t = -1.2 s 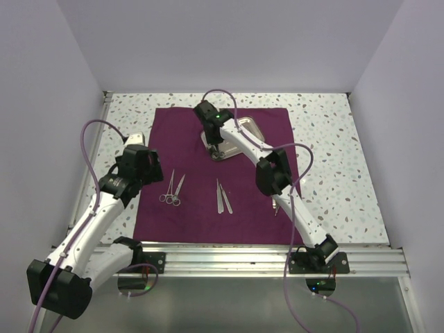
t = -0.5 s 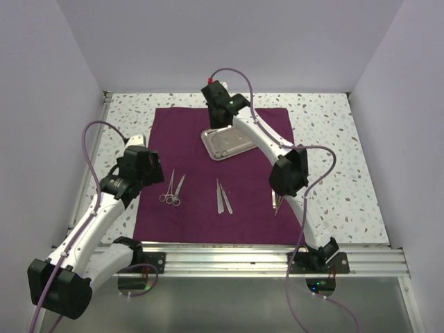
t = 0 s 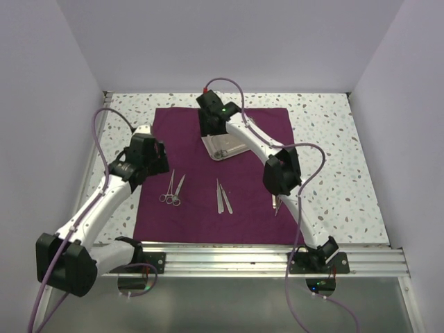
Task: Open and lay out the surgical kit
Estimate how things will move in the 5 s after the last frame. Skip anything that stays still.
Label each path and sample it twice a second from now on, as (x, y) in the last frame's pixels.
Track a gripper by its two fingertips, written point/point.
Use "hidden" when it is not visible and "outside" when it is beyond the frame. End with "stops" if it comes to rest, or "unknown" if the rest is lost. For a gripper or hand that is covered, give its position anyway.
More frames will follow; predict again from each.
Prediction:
steel scissors: (224, 151) (221, 150) (221, 150) (220, 151) (218, 151) (218, 139) (191, 169) (179, 188) (179, 195) stops
robot's left gripper: (144, 167)/(164, 164) (146, 161)/(166, 158) (143, 165)/(163, 161) (141, 170)/(162, 166) (139, 170)/(160, 167) (138, 173)/(159, 169) (132, 175)/(158, 170) (130, 175)/(155, 169) (130, 174)/(155, 169) (142, 155)/(167, 151) (146, 142)/(171, 139)
robot's right gripper: (207, 134)/(220, 132) (212, 128)/(223, 127) (214, 130)/(222, 129) (216, 135)/(217, 135) (217, 137)/(217, 137) (216, 114)/(216, 114) (189, 158)/(189, 158) (180, 169)/(180, 169) (175, 167)/(195, 168) (252, 169)/(277, 166) (279, 174)/(304, 171)

